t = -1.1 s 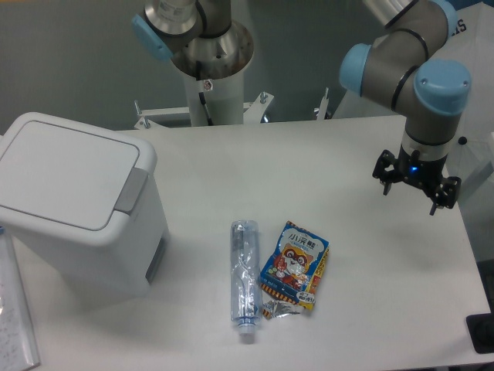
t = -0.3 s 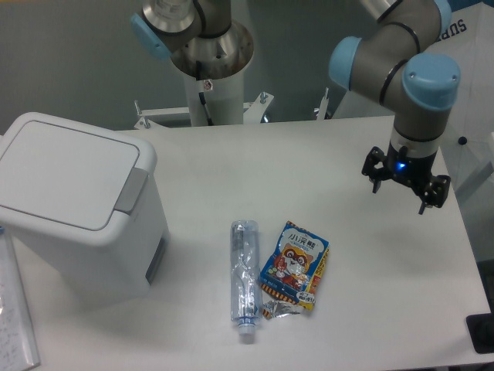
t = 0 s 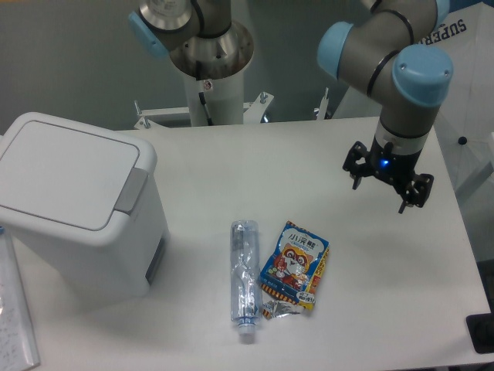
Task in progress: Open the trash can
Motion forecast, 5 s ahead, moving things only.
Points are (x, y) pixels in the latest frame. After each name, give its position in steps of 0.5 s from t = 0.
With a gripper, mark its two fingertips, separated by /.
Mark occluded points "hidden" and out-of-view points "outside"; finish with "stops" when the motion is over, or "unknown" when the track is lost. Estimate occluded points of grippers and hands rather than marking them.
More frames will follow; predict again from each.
white trash can lid: (65, 173) (65, 173) (65, 173) (65, 173) (65, 173) (65, 173) (55, 162) (35, 147) (13, 134) stops
gripper: (405, 205)/(362, 183) (386, 224)/(334, 215) (336, 231)/(282, 223) (290, 222)/(233, 210) (194, 205)/(138, 187) (187, 217)/(133, 198) (188, 220)/(134, 202) (188, 218)/(133, 199) (202, 217)/(143, 198) (309, 203)/(252, 198) (373, 206)/(318, 198)

